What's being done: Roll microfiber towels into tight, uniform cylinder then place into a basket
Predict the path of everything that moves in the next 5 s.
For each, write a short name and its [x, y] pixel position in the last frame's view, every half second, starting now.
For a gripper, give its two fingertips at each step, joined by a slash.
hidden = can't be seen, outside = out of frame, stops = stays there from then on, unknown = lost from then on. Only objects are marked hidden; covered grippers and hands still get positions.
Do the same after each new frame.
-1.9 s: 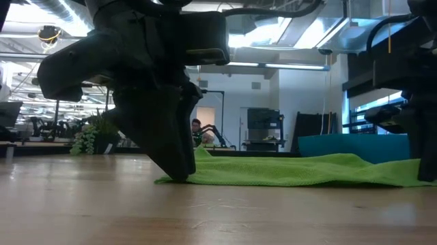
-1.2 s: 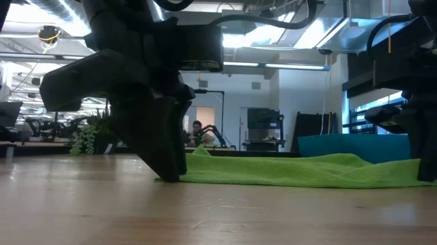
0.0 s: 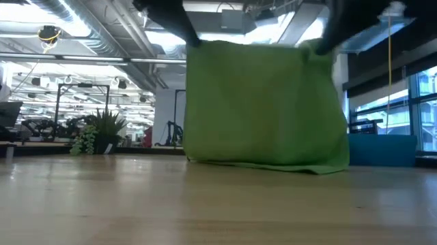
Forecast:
green microfiber towel: [264, 106] [246, 99] [228, 94] [218, 99] [218, 100] [220, 100] [219, 100] [216, 102] [218, 116] [218, 129] [217, 142]
robot's left gripper: [198, 47]/[198, 47] [189, 25]/[189, 25] [188, 24]/[188, 24] [195, 11]/[195, 11] [192, 9]/[192, 9] [189, 9]/[189, 9] [186, 33]/[186, 33] [193, 31]/[193, 31] [168, 44]/[168, 44] [136, 80]/[136, 80] [126, 107]/[126, 107]
robot's right gripper: [320, 56]/[319, 55] [277, 48]/[277, 48] [258, 40]/[258, 40] [256, 40]/[256, 40] [273, 53]/[273, 53] [265, 42]/[265, 42] [252, 39]/[252, 39] [258, 47]/[258, 47] [280, 94]/[280, 94] [307, 129]/[307, 129] [315, 138]/[315, 138]

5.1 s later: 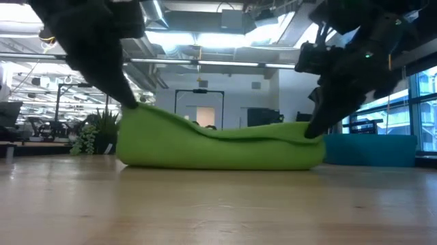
green microfiber towel: [217, 145] [215, 146] [216, 146] [223, 148] [223, 150] [225, 157] [225, 157] [226, 157] [210, 158] stops
robot's left gripper: [134, 107]/[134, 107] [155, 111]/[155, 111] [159, 116]/[159, 116] [158, 132]/[158, 132] [161, 132]/[161, 132] [157, 134]/[162, 136] [170, 138]/[173, 140] [170, 159]/[172, 162] [171, 165]/[172, 167] [180, 136]/[182, 137] [156, 154]/[158, 156]
robot's right gripper: [309, 137]/[309, 137] [280, 129]/[280, 129] [265, 134]/[265, 134] [267, 135]/[267, 135] [265, 134]/[266, 133] [263, 134]/[267, 131] [263, 133]/[263, 137] [274, 156]/[275, 156] [268, 162]/[271, 160] [265, 146]/[267, 145] [261, 160]/[258, 159]

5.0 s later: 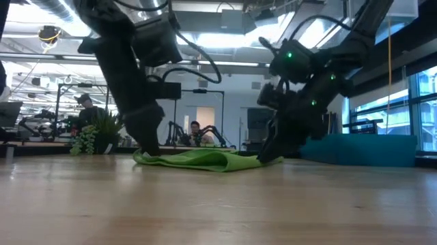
green microfiber towel: [208, 160] [203, 161] [206, 161] [206, 161] [206, 161] [199, 159] [194, 146] [208, 150] [210, 152] [212, 153] [214, 155]
robot's left gripper: [156, 154]/[158, 156] [158, 163]/[159, 164] [172, 134]/[172, 134] [172, 126]/[173, 126] [173, 125]/[173, 126] [173, 125]/[173, 126] [171, 125]/[172, 125] [171, 125]/[171, 125] [171, 125]/[171, 125] [171, 125]/[171, 125] [181, 134]/[185, 135]
robot's right gripper: [261, 160]/[258, 159] [258, 165]/[256, 161] [265, 145]/[257, 139] [276, 158]/[259, 150] [272, 175]/[260, 167] [249, 157]/[249, 157] [222, 128]/[222, 128] [234, 135]/[234, 135] [237, 136]/[237, 136] [233, 133]/[237, 133] [247, 137]/[250, 137]

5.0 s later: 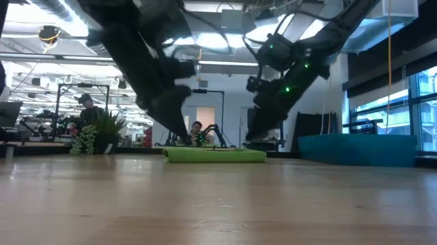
green microfiber towel: [214, 155] [208, 157] [203, 160] [203, 160] [205, 160] [206, 161] [206, 161] [207, 160] [209, 158] stops
robot's left gripper: [181, 134]/[185, 135] [179, 163]/[181, 166] [144, 173]/[142, 174] [147, 135]/[145, 135] [151, 129]/[152, 130] stops
robot's right gripper: [247, 137]/[250, 137] [258, 164]/[260, 163] [267, 172]/[266, 173] [262, 150]/[260, 150] [255, 142]/[254, 139] [249, 154]/[247, 151] [249, 154]/[246, 153] [244, 151]/[244, 151] [235, 133]/[235, 133] [233, 136]/[233, 136] [232, 137]/[235, 136]

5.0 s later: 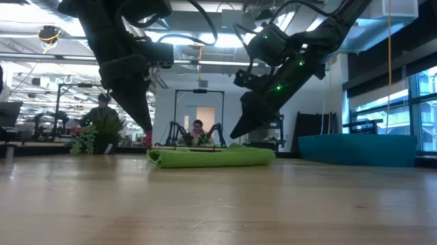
green microfiber towel: [211, 157] [211, 157] [212, 157] [207, 158] [203, 159] [200, 159] [201, 159] [199, 158] [196, 154] [197, 149] [197, 149]
robot's left gripper: [148, 129]/[149, 130] [148, 129]/[149, 130] [149, 129]/[150, 129] [149, 129]/[150, 129] [146, 128]/[147, 129] [147, 128]/[147, 128] [149, 127]/[149, 127] [150, 127]/[150, 127] [144, 124]/[143, 125] [144, 120]/[142, 121] [150, 127]/[149, 129]
robot's right gripper: [232, 137]/[235, 136] [244, 135]/[242, 132] [253, 166]/[249, 162] [243, 162]/[244, 164] [243, 138]/[238, 136] [266, 167]/[256, 160] [263, 173]/[257, 168] [259, 168]/[259, 168] [245, 142]/[245, 142] [241, 134]/[241, 134] [239, 133]/[239, 133]

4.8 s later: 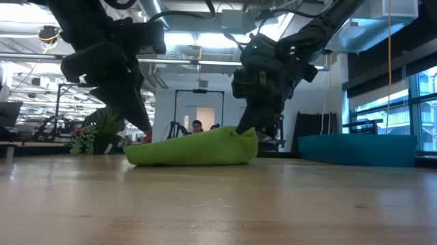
robot's left gripper: [147, 127]/[146, 129] [153, 136]/[152, 138] [157, 139]/[157, 141] [156, 143]/[157, 145] [151, 162]/[151, 165] [151, 151]/[151, 151] [157, 142]/[157, 142] [170, 137]/[170, 137] [164, 156]/[164, 156] [159, 161]/[159, 161] [156, 163]/[156, 163]
robot's right gripper: [239, 134]/[239, 134] [239, 133]/[239, 133] [238, 133]/[238, 133] [238, 133]/[238, 133] [238, 133]/[238, 133] [245, 142]/[245, 143] [249, 164]/[249, 164] [250, 166]/[251, 167] [250, 166]/[251, 167] [238, 140]/[238, 141] [234, 147]/[235, 147]

